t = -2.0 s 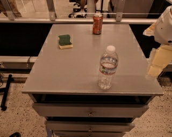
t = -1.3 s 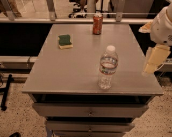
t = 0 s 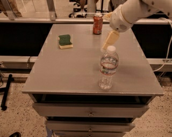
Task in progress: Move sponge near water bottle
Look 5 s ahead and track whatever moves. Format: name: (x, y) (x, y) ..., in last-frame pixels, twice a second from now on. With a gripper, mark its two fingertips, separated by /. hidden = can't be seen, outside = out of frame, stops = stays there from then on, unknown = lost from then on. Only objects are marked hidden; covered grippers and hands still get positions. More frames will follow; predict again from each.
green and yellow sponge: (65, 42) (65, 42) (65, 42) (65, 42) (65, 42) (65, 42) (65, 42) (64, 41) (67, 39) (81, 35) (97, 35)
robot gripper: (103, 50)/(103, 17) (90, 48)/(94, 19) (88, 49)/(92, 21) (78, 50)/(85, 24) (71, 50)/(80, 28) (65, 51)/(75, 32) (61, 49)/(70, 35) (61, 47)/(69, 36) (65, 44)/(72, 33) (80, 41)/(86, 29) (97, 41)/(103, 29)

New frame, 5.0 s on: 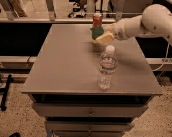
green and yellow sponge: (97, 35) (111, 37) (122, 39) (130, 50) (133, 60) (128, 65) (119, 68) (117, 69) (115, 70) (115, 71) (116, 74)
robot gripper: (97, 41)/(103, 29) (111, 44)/(117, 31) (123, 47)/(128, 33) (134, 58)/(135, 42) (139, 69)/(137, 51) (134, 73)/(131, 55) (125, 77)/(121, 58) (122, 77)/(118, 59) (120, 77)/(117, 59) (121, 79)/(117, 58) (125, 83)/(119, 54)

